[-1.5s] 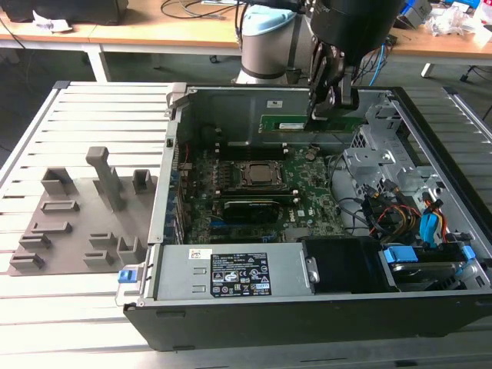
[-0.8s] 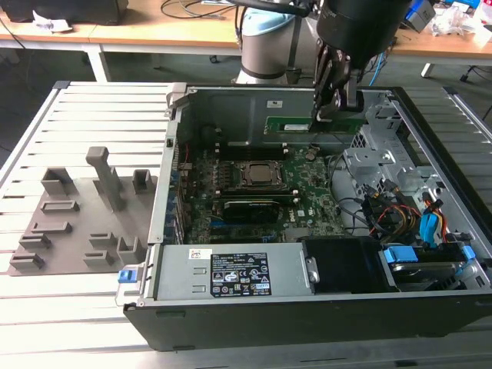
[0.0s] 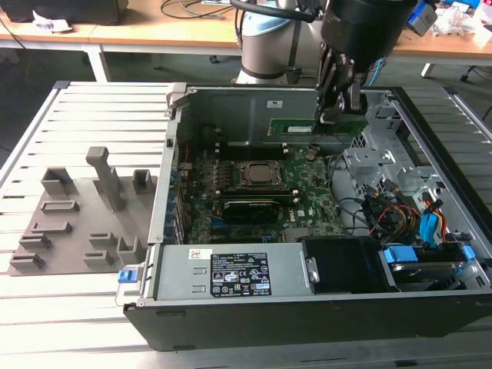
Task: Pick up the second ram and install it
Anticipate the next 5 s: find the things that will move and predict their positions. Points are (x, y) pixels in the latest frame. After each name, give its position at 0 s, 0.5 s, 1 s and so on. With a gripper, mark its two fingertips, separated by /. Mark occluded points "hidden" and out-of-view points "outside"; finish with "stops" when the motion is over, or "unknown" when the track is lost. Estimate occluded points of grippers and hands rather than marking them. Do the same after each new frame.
green RAM stick: (318, 128) (320, 130) (322, 133) (324, 135) (322, 137) (315, 139) (308, 142) (303, 149) (302, 150) stops
gripper: (314, 139)/(315, 141) (318, 141)/(318, 143) (320, 143)/(321, 145) (322, 145)/(322, 147) (322, 147)/(323, 149) (319, 149)/(320, 151) (303, 152)/(304, 154) (299, 158)/(299, 160) stops

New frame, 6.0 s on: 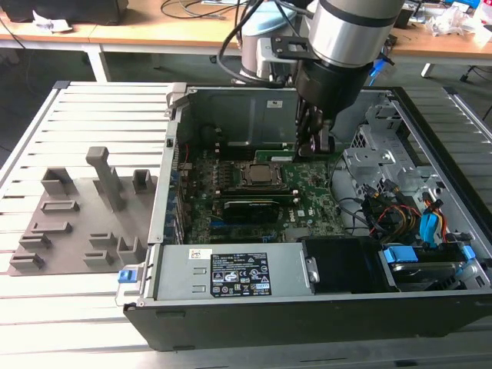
green RAM stick: (298, 157) (297, 158) (296, 160) (296, 161) (291, 157) (288, 158) (285, 160) (284, 162) (282, 165) (277, 169) (271, 173)
gripper: (296, 166)/(296, 168) (295, 168)/(295, 170) (295, 169)/(295, 170) (293, 169)/(294, 171) (287, 164)/(288, 166) (284, 165)/(284, 167) (282, 168)/(283, 170) (282, 170)/(282, 172) (282, 174)/(282, 175) (280, 177)/(280, 178) (267, 179)/(267, 181)

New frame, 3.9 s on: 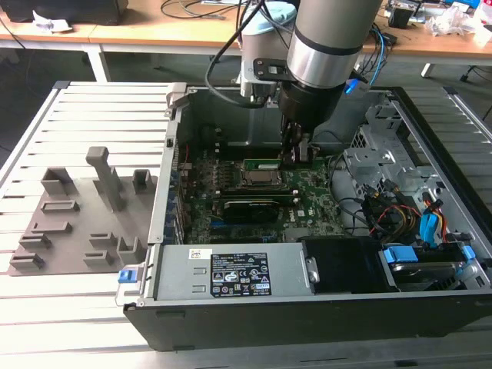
green RAM stick: (284, 165) (278, 168) (272, 172) (266, 175) (262, 179) (261, 183) (260, 186) (259, 188) stops
gripper: (282, 173)/(282, 175) (280, 176)/(281, 178) (268, 179)/(269, 181) (261, 179)/(261, 181) (260, 187)/(260, 188) (259, 190)/(259, 192) (258, 193)/(258, 195) stops

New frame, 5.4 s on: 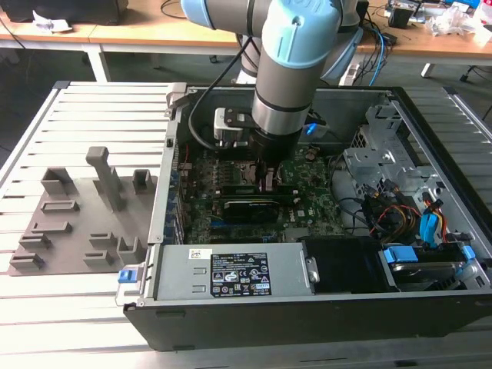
gripper: (258, 196)/(258, 199) (258, 189)/(258, 194) (259, 177)/(259, 178) (260, 173)/(260, 174) (260, 173)/(260, 174) (262, 173)/(262, 174) (280, 178)/(280, 179) (288, 187)/(288, 187) (287, 192)/(287, 193) (272, 189)/(272, 190) (238, 191)/(238, 191)

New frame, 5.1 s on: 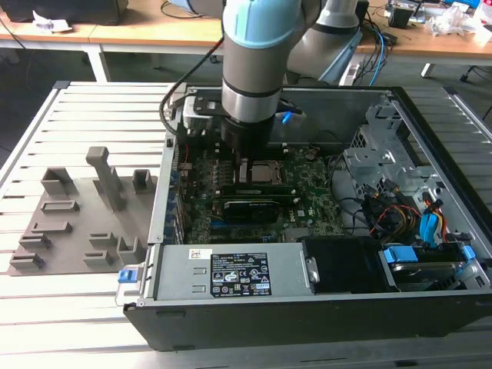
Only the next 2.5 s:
gripper: (235, 191)/(235, 191) (232, 192)/(232, 193) (233, 192)/(233, 192) (256, 189)/(256, 190) (259, 175)/(259, 175) (260, 169)/(260, 170)

